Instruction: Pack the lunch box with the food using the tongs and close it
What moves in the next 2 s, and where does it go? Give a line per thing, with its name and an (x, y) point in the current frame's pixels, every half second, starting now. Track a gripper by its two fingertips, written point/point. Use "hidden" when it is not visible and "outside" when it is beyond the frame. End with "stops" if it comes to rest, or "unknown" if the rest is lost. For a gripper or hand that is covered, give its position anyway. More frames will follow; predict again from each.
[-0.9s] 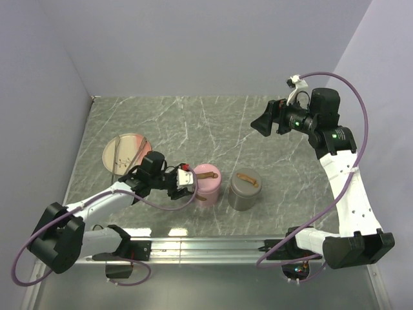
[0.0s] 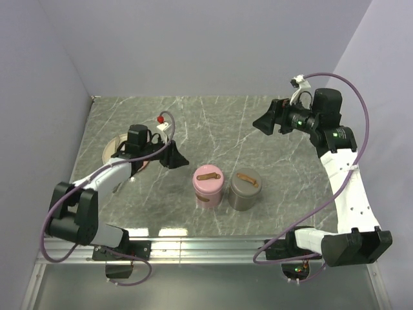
robot's left gripper: (184, 158)/(189, 163) (197, 165)/(201, 170) (176, 138)/(186, 143) (143, 117)/(161, 122) (138, 138)/(158, 141)
robot's right gripper: (254, 123)/(271, 119) (255, 120)/(271, 118) (257, 123)/(274, 120) (267, 138)/(287, 136) (268, 155)/(288, 153)

